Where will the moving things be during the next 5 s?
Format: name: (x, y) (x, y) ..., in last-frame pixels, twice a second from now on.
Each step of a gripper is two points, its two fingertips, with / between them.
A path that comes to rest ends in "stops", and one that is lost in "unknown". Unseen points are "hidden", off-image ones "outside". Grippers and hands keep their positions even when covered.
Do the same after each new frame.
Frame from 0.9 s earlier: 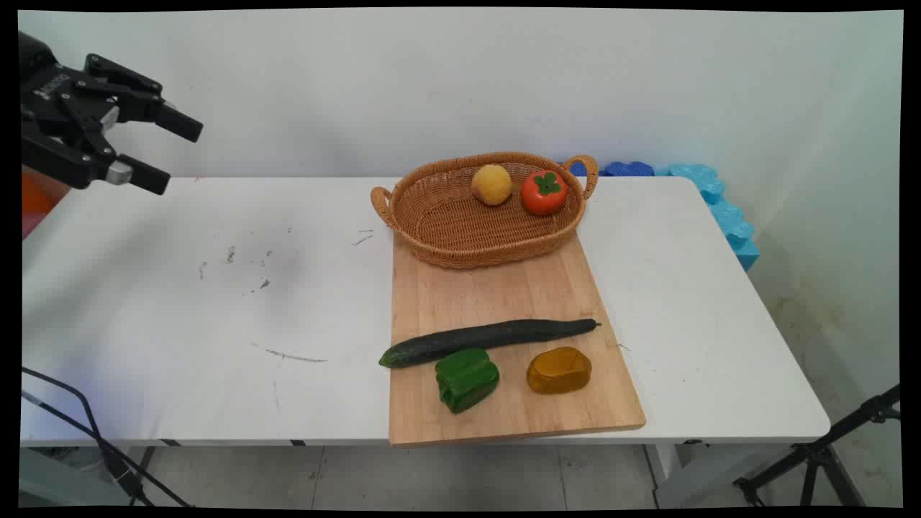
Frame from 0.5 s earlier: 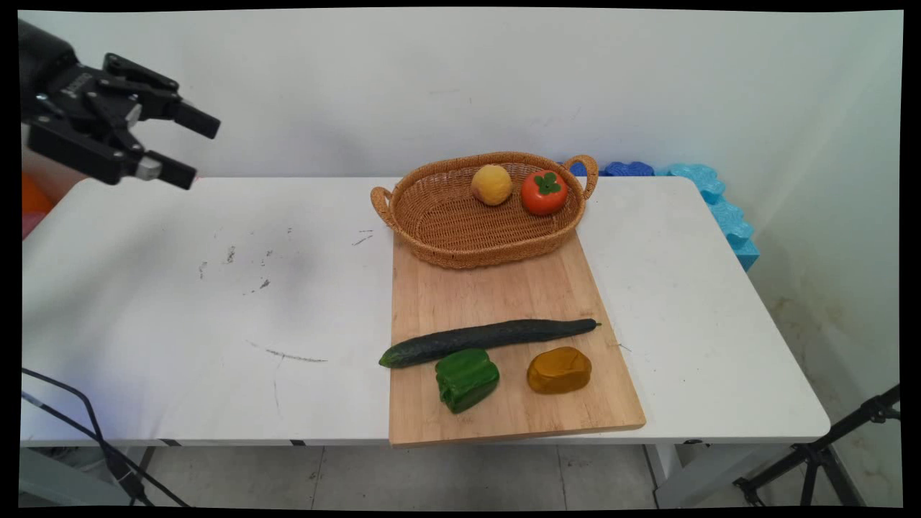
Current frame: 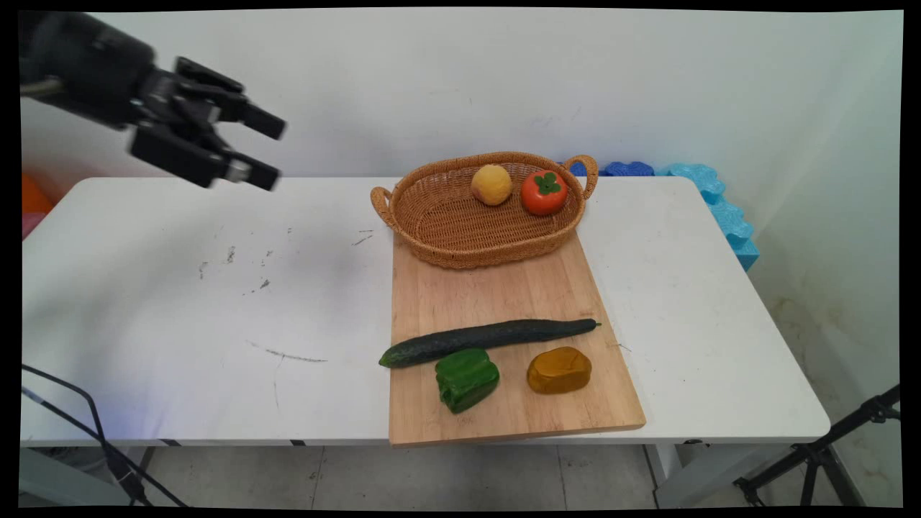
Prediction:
brown potato: (558, 370) (558, 370) (558, 370) (558, 370) (558, 370) (558, 370) (558, 370) (558, 370) (556, 336) (546, 276) (524, 213)
black two-finger gripper: (275, 180)/(282, 129) (388, 224)/(377, 171) (470, 291)/(450, 235) (509, 329)/(488, 272) (548, 366)/(527, 309) (575, 392)/(554, 336) (578, 394)/(557, 341) (569, 386)/(557, 352) (567, 350)/(556, 319) (558, 288)/(548, 260) (541, 219)/(528, 197)

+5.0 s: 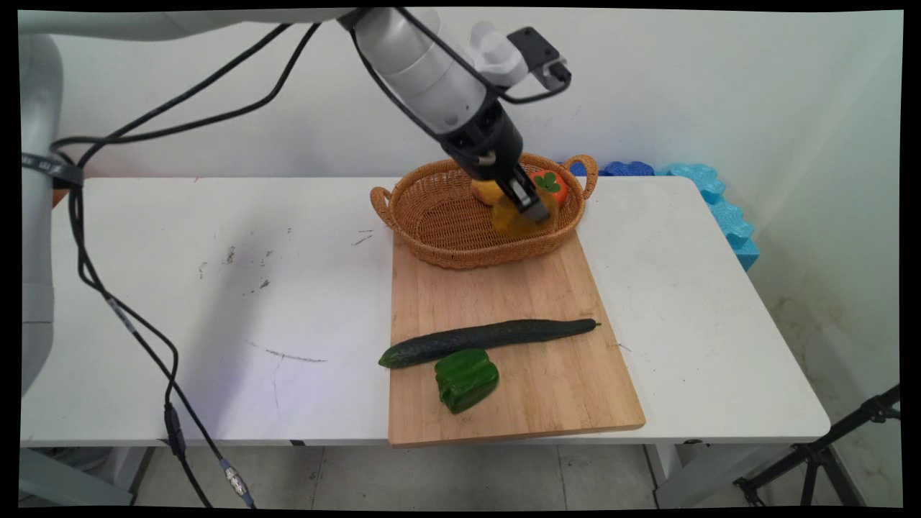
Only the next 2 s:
brown potato: (524, 213) (513, 194) (511, 200) (511, 212) (511, 220)
black two-finger gripper: (541, 219)/(528, 197) (529, 200)/(519, 180) (525, 205)/(515, 186) (525, 218)/(514, 199) (527, 224)/(515, 206)

